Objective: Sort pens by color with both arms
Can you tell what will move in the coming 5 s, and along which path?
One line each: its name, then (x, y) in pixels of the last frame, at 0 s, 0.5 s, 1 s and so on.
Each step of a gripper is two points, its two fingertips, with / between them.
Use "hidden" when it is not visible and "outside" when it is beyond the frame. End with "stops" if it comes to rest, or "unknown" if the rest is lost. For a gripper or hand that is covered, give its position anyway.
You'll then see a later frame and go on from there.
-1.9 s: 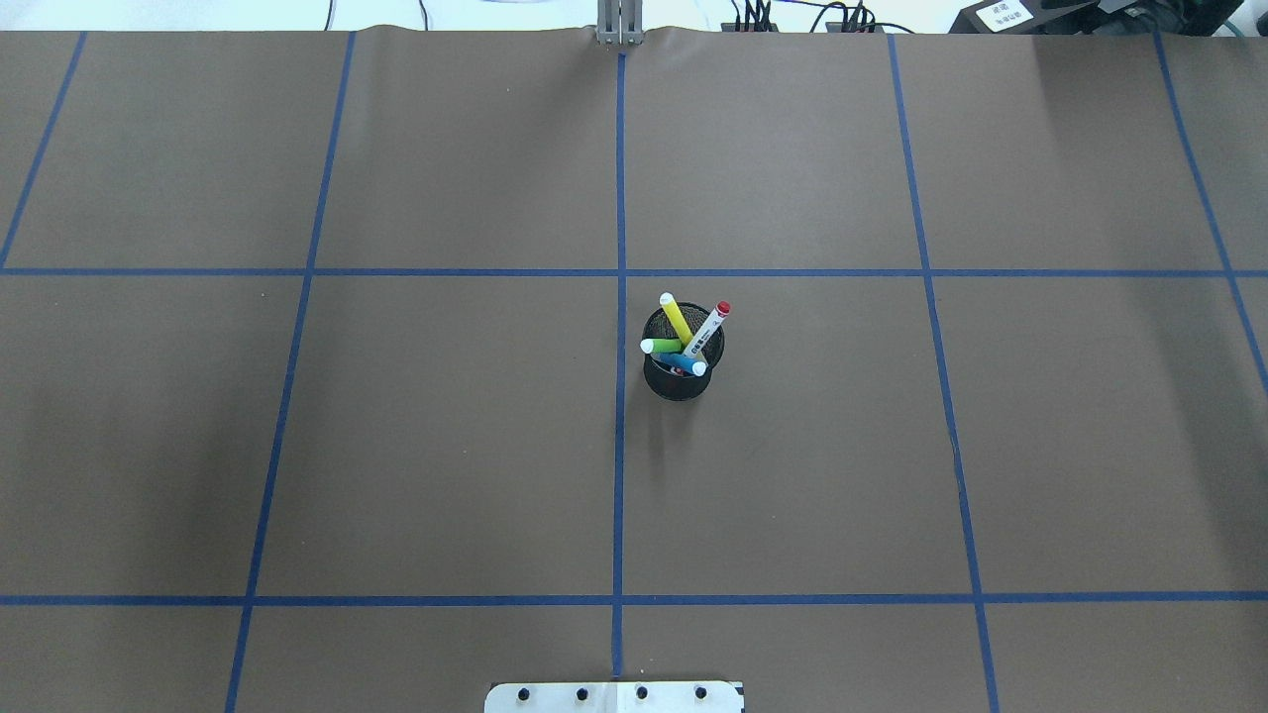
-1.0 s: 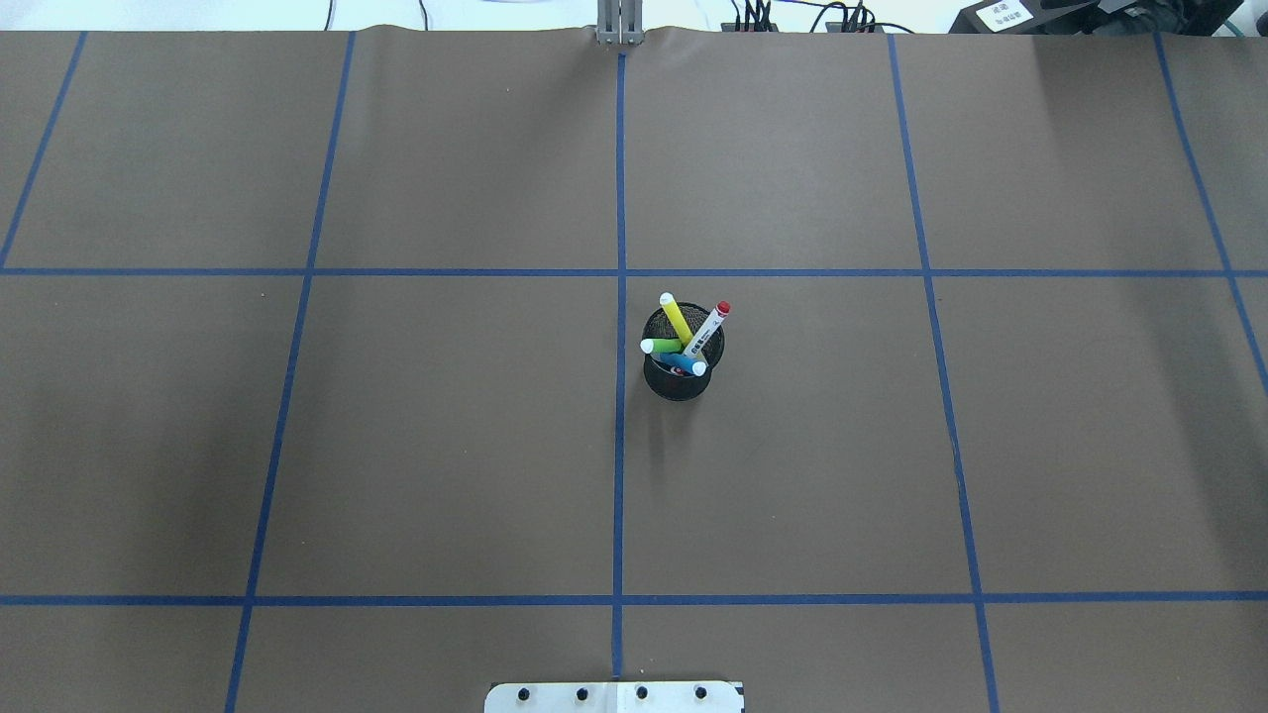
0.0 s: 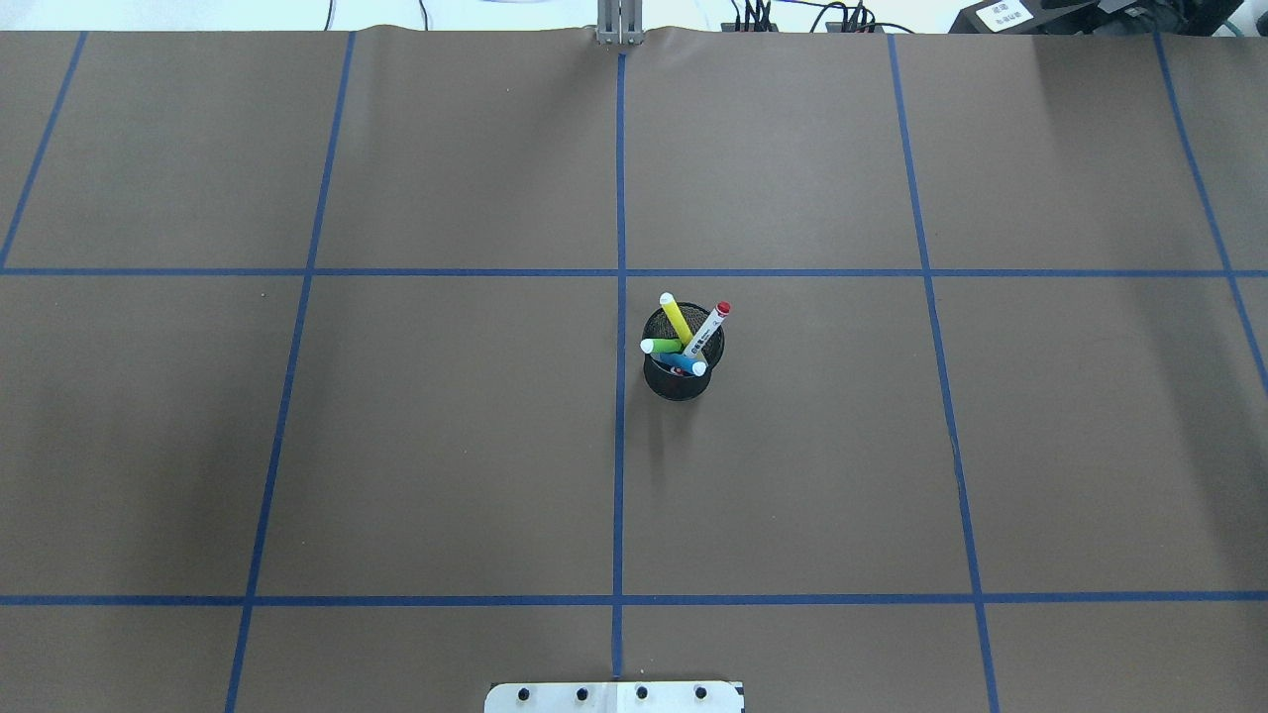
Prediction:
robot's left gripper: outside outside outside outside outside outside outside outside/(5, 199) outside/(17, 195) stops
robot's right gripper: outside outside outside outside (1069, 222)/(1141, 221) (881, 253)/(961, 255) (782, 316)/(867, 306) (674, 346)/(760, 329) (635, 352)/(716, 332) (661, 368)/(736, 342) (675, 381)/(737, 358)

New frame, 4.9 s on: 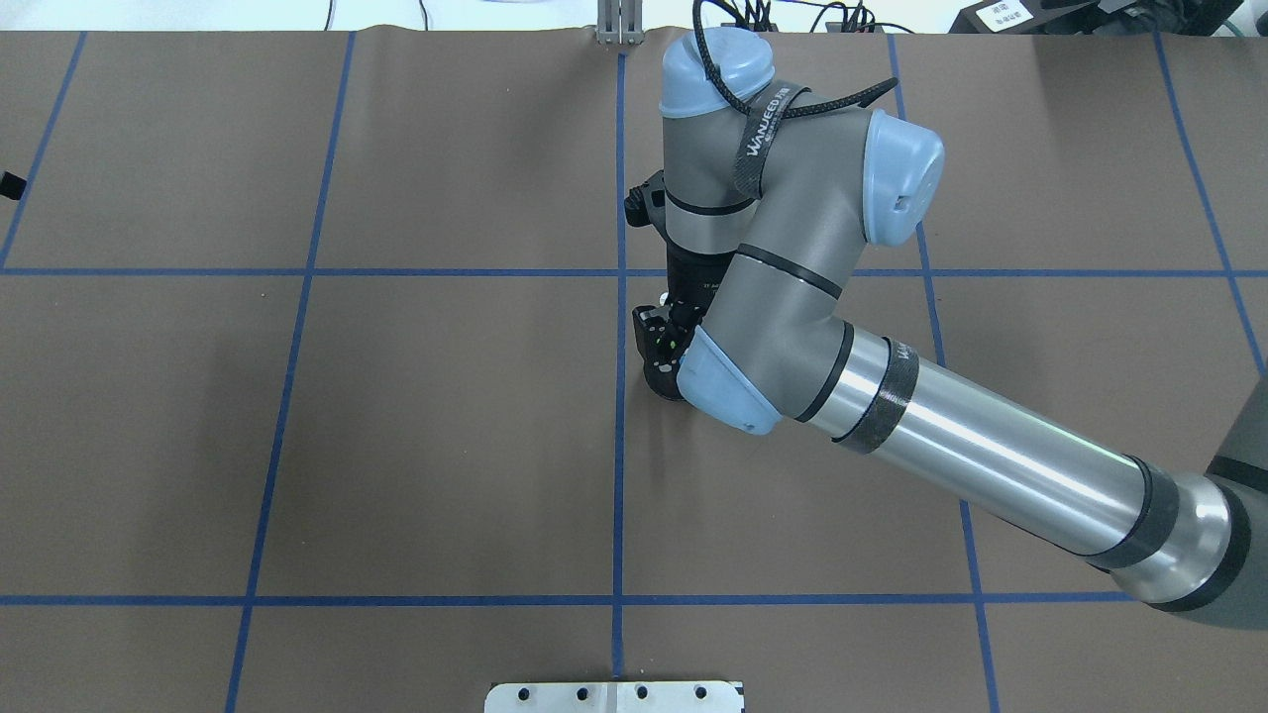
blue pen with white ends: hidden (678, 362) (678, 362) hidden hidden hidden (685, 349) (699, 353) (706, 306) (707, 231) hidden
robot's right gripper: (674, 378)/(739, 354) (675, 386)/(726, 369) (680, 381)/(717, 369) (687, 372)/(719, 361) (684, 372)/(715, 362) (682, 373)/(700, 367) (684, 360)/(699, 355) (688, 358)/(704, 353) (708, 366)/(726, 360) (716, 222)/(734, 219) (701, 91)/(718, 91)

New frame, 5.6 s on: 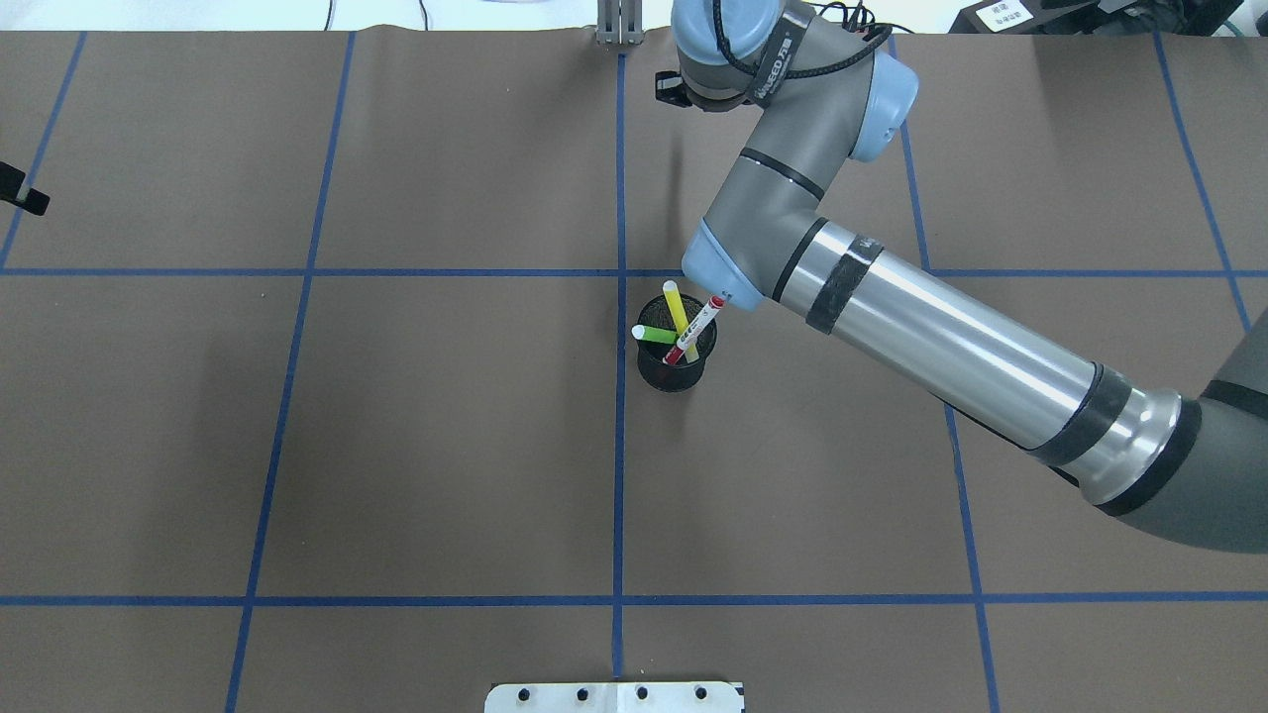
robot's left gripper: outside/(45, 207) outside/(50, 204) outside/(51, 203) outside/(52, 202) (19, 151)/(83, 162) (202, 109)/(267, 115) (388, 140)/(452, 155) (538, 192)/(605, 229) (637, 169)/(716, 213) (728, 170)/(810, 218) (733, 193)/(806, 244)
robot's right gripper: (710, 104)/(725, 103) (680, 163)/(693, 161) (668, 186)/(682, 185) (656, 187)/(676, 185) (641, 136)/(711, 135) (730, 47)/(804, 54) (827, 31)/(902, 35) (873, 40)/(947, 44) (913, 49)/(986, 53) (950, 52)/(1023, 57) (1019, 58)/(1090, 66)

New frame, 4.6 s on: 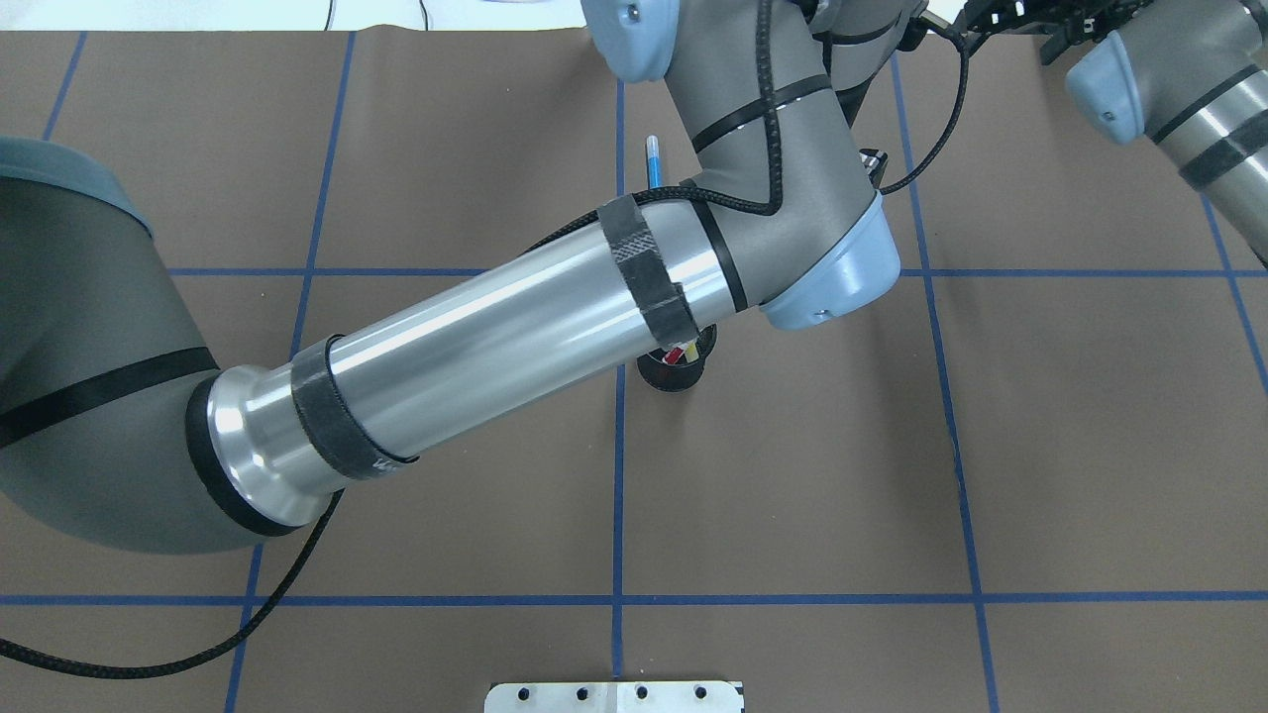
robot's left gripper: (733, 179)/(813, 226) (725, 197)/(795, 250) (695, 214)/(761, 267) (688, 257)/(752, 312) (695, 275)/(754, 333) (696, 277)/(753, 333) (694, 279)/(751, 334) (694, 294)/(744, 342) (694, 306)/(739, 347) (700, 303)/(739, 339) (700, 300)/(736, 333)
robot's right gripper: (967, 52)/(1040, 58) (1035, 60)/(1105, 70) (1079, 63)/(1146, 78) stops

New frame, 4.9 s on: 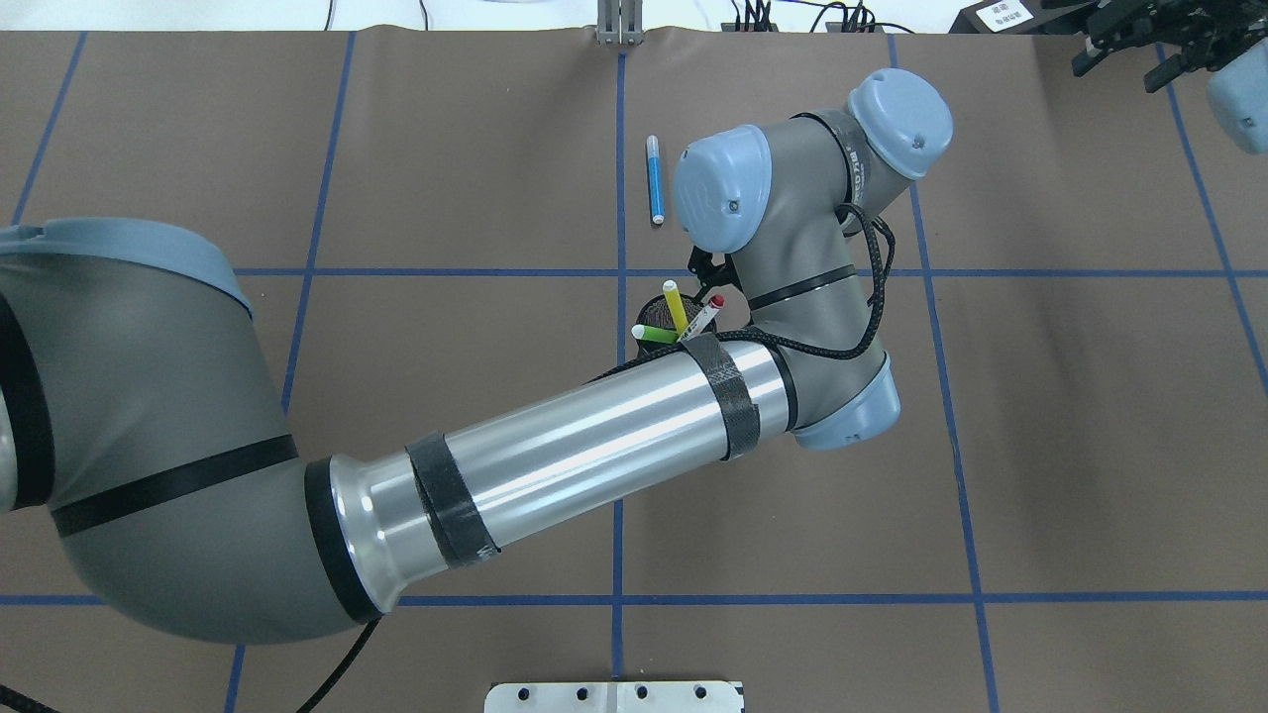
white marker with red cap: (693, 331) (695, 333) (695, 335) (700, 327) (713, 299) hidden hidden (642, 40) hidden hidden hidden
robot's left gripper: (700, 300)/(737, 334) (704, 307)/(728, 328) (708, 314)/(721, 324) (713, 309)/(725, 317) (720, 263)/(733, 272) (700, 189)/(714, 198) (678, 95)/(694, 102) (641, 40)/(656, 44) (601, 14)/(616, 11) (572, 75)/(586, 70) (571, 103)/(583, 97)
robot's right gripper: (1078, 71)/(1145, 85) (1077, 70)/(1144, 85) (1076, 69)/(1143, 83) (1075, 69)/(1142, 84) (1074, 67)/(1141, 81) (1072, 61)/(1140, 76) (1068, 58)/(1135, 72) (1063, 52)/(1131, 67) (1065, 48)/(1132, 62) (1066, 44)/(1133, 57) (1064, 38)/(1133, 50)

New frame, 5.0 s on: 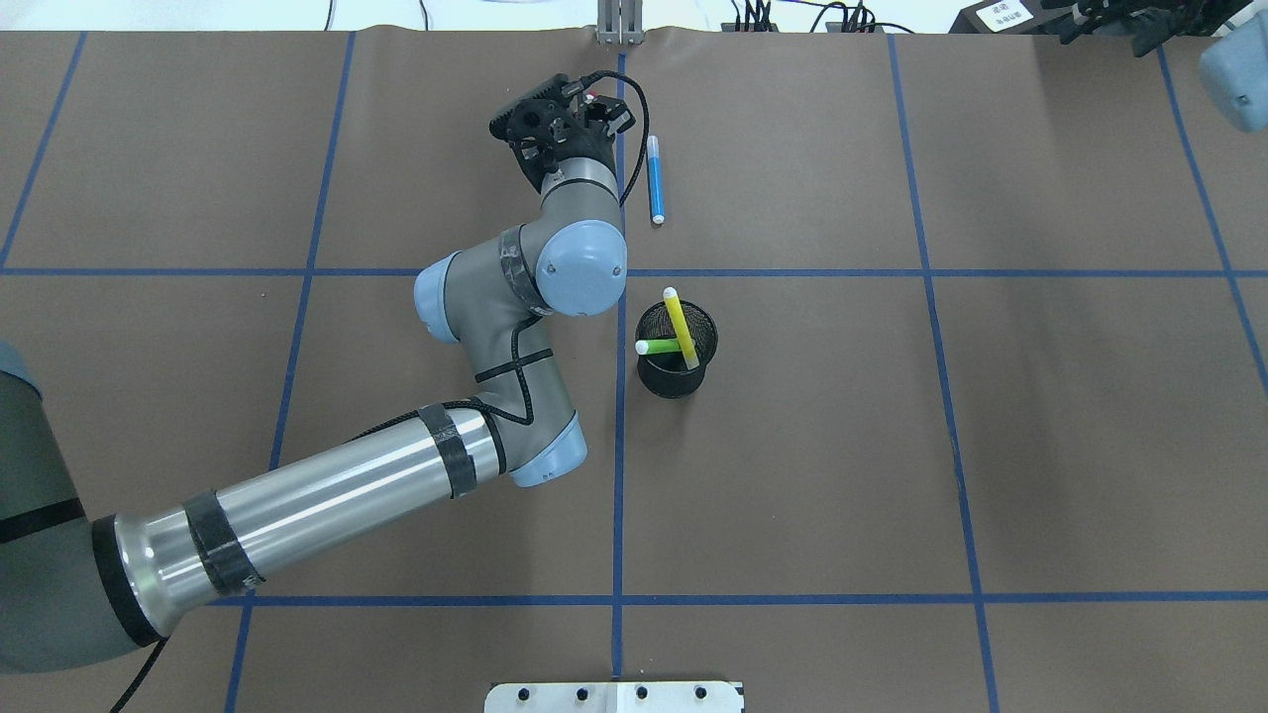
robot's left gripper: (571, 105)/(583, 99) (578, 115)/(589, 108) (606, 118)/(618, 111) (610, 123)/(622, 116) (601, 143)/(650, 122) (612, 89)/(683, 68) (525, 44)/(601, 33) (385, 40)/(460, 39) (349, 35)/(424, 36) (345, 38)/(420, 39) (337, 44)/(411, 45)
robot's right gripper: (1064, 38)/(1133, 50) (1063, 37)/(1131, 48) (1064, 37)/(1133, 48) (1065, 37)/(1134, 48) (1065, 36)/(1134, 48) (1057, 39)/(1125, 51) (1046, 44)/(1115, 54) (966, 68)/(1038, 84) (866, 125)/(938, 169) (763, 203)/(834, 255) (684, 237)/(748, 300)

